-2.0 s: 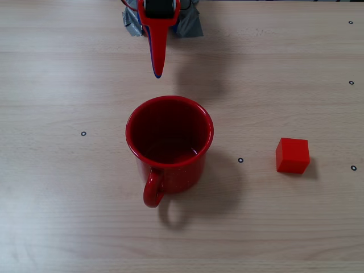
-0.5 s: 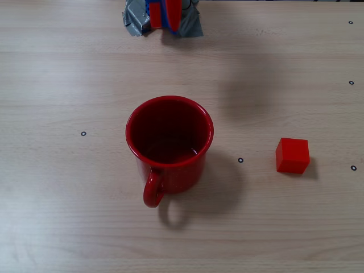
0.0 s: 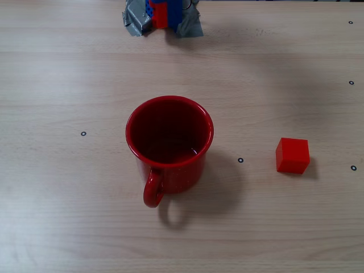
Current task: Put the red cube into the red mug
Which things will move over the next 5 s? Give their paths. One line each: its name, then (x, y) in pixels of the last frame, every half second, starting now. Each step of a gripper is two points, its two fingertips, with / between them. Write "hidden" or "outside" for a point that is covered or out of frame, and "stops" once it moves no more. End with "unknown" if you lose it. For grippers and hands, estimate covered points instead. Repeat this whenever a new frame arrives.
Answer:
red cube: (293, 155) (293, 155) (293, 155) (293, 155) (293, 155) (293, 155) (293, 155) (293, 155) (293, 156) (293, 152) (283, 140)
red and blue gripper: outside (281, 11)/(284, 11) (303, 67)/(306, 68) (298, 106)/(301, 108) (300, 120)/(305, 124) (297, 126)/(320, 162) (290, 134)/(315, 180) (289, 142)/(311, 188) (289, 144)/(300, 173) (288, 141)/(300, 167) (276, 130)/(292, 154)

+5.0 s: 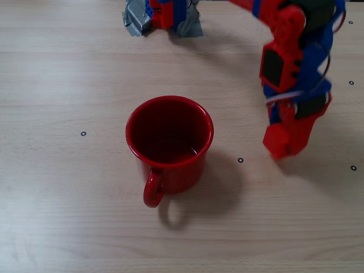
red cube: (283, 140) (288, 95) (195, 84) (173, 99) (172, 112) (172, 127) (176, 157) stops
red and blue gripper: (276, 130)/(292, 154) (276, 82)/(304, 110) (186, 67)/(203, 100) (166, 85)/(180, 112) (165, 95)/(178, 121) (166, 104)/(179, 129) (167, 107)/(183, 126) (165, 92)/(168, 93) (162, 41)/(163, 39) outside (148, 76)/(148, 74)

